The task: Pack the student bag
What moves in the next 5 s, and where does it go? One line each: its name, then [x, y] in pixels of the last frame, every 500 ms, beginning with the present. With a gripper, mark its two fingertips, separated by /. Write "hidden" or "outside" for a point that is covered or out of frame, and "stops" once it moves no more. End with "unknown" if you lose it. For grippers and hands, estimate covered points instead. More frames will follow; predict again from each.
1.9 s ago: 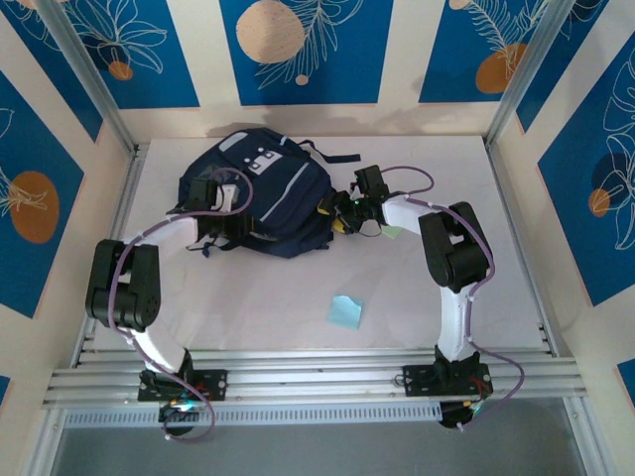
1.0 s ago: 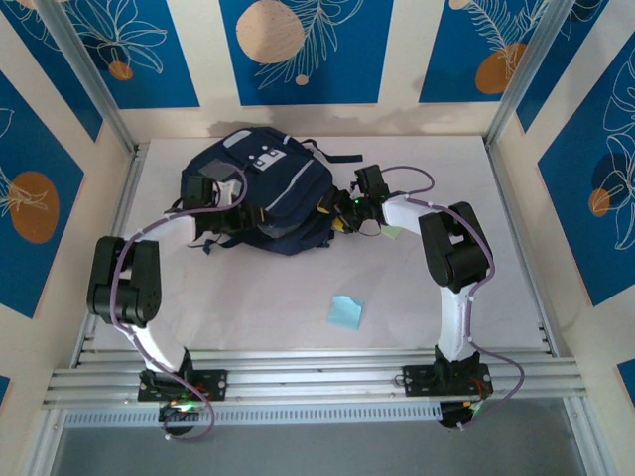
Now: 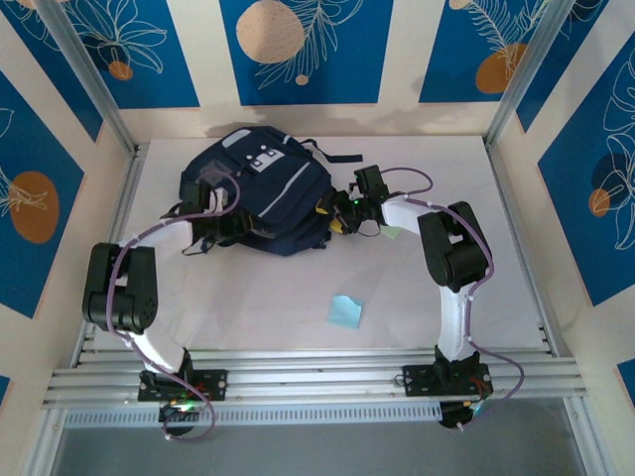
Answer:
navy blue backpack: [259, 189] [259, 189] [259, 189] [259, 189] [258, 190] [257, 191] [257, 191] [257, 192] [257, 195] [260, 200] [255, 203]
left gripper: [251, 222]/[252, 231] [246, 223]/[249, 231] [246, 225]/[248, 233] [246, 223]/[248, 232] [244, 221]/[245, 230] [246, 224]/[247, 232] [246, 225]/[247, 233] [260, 230]/[261, 238] [293, 235]/[293, 244] [326, 231]/[325, 240] [308, 218]/[293, 235]
right gripper: [317, 207]/[330, 227] [317, 207]/[330, 227] [317, 207]/[330, 227] [317, 207]/[330, 227] [318, 207]/[331, 227] [319, 206]/[332, 226] [319, 206]/[332, 226] [319, 206]/[333, 226] [321, 204]/[336, 224] [331, 198]/[346, 218] [320, 215]/[337, 228]

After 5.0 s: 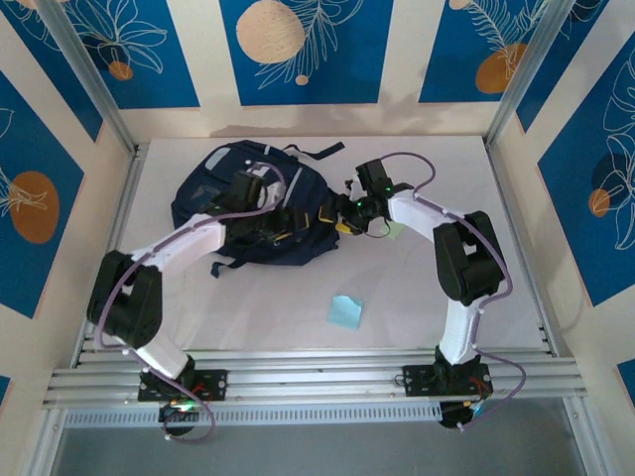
left gripper: [308, 218]/[293, 235] [279, 244]/[260, 266] [284, 232]/[269, 259] [285, 230]/[273, 257] [284, 233]/[270, 257] [283, 235]/[267, 258] [282, 233]/[266, 257] [280, 230]/[264, 255] stops
right gripper: [320, 215]/[337, 228] [309, 231]/[329, 237] [308, 230]/[329, 235] [307, 228]/[326, 233] [301, 223]/[322, 224] [302, 233]/[324, 232] [301, 235]/[323, 234] [299, 237]/[321, 236] [296, 242]/[319, 241] [291, 246]/[315, 245] [299, 245]/[319, 248]

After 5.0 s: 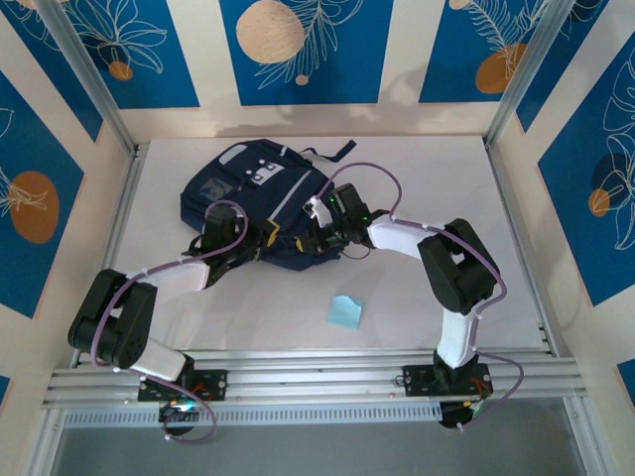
navy blue backpack: [262, 202] [263, 203] [265, 203] [273, 201] [282, 199] [282, 201] [284, 199] [283, 200] [281, 200] stops
left gripper: [277, 228]/[261, 254] [275, 233]/[258, 258] [267, 239]/[245, 261] [251, 223]/[233, 246] [235, 206]/[221, 231] [253, 235]/[239, 262] [251, 247]/[234, 268] [251, 250]/[234, 269] stops
right gripper: [299, 245]/[319, 248] [311, 244]/[320, 251] [328, 234]/[334, 240] [303, 241]/[311, 246] [277, 248]/[288, 252] [279, 251]/[289, 255] [288, 253]/[296, 260] [320, 230]/[328, 236] [333, 202]/[341, 207] [331, 193]/[342, 198] [312, 197]/[330, 201]

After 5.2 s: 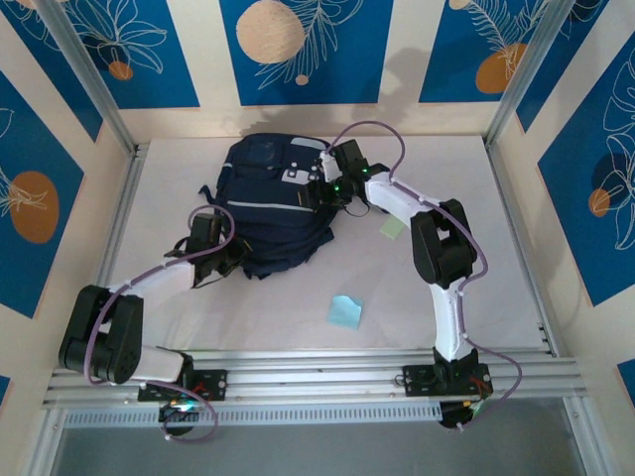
navy blue backpack: [279, 203] [281, 202] [282, 201] [282, 201] [282, 201] [282, 201] [285, 199] stops
left gripper: [249, 247]/[231, 271] [257, 246]/[239, 267] [259, 246]/[241, 267] [259, 246]/[241, 267] [259, 246]/[241, 267] [261, 239]/[245, 257] [261, 228]/[249, 245] [260, 215]/[251, 229] [268, 210]/[262, 223] [292, 221]/[285, 231] [307, 228]/[301, 236]
right gripper: [300, 199]/[320, 203] [288, 231]/[311, 234] [288, 232]/[311, 236] [290, 225]/[313, 230] [293, 218]/[315, 225] [301, 198]/[321, 205] [307, 190]/[326, 198] [309, 200]/[328, 209] [311, 206]/[329, 216] stops

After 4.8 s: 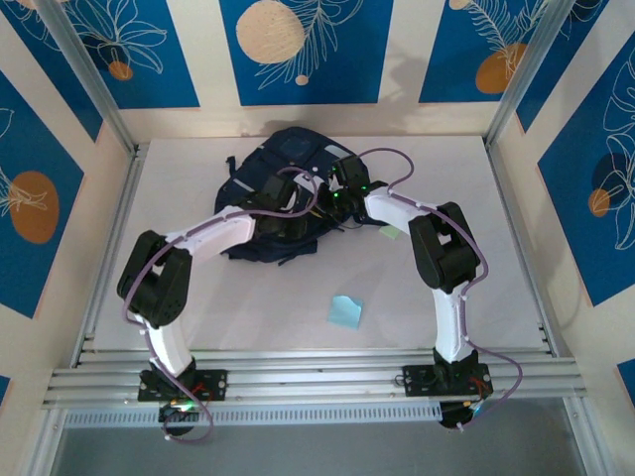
left gripper: [306, 227]/[300, 235] [308, 231]/[302, 239] [306, 237]/[302, 243] [305, 242]/[301, 248] [307, 242]/[303, 248] [307, 240]/[303, 246] [307, 238]/[302, 244] [307, 235]/[302, 242] [297, 229]/[293, 237] [281, 226]/[277, 236] [290, 225]/[282, 239]

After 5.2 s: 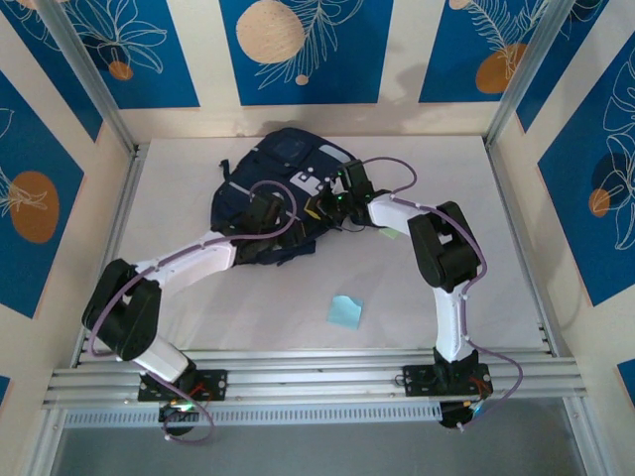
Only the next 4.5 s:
navy blue backpack: [285, 196] [283, 196] [282, 195] [284, 193] [288, 192] [291, 193] [289, 203] [293, 207] stops
left gripper: [303, 229]/[294, 244] [308, 232]/[299, 246] [308, 232]/[299, 244] [304, 228]/[295, 241] [282, 228]/[277, 237] [270, 229]/[266, 238] [297, 235]/[291, 244] [314, 235]/[307, 243] [321, 233]/[315, 241] [324, 235]/[317, 243]
right gripper: [307, 208]/[325, 220] [306, 211]/[325, 222] [304, 212]/[324, 223] [302, 213]/[321, 223] [304, 209]/[324, 221] [312, 207]/[330, 216] [324, 196]/[342, 206] [326, 208]/[344, 219] [328, 222]/[345, 237] [329, 225]/[346, 239]

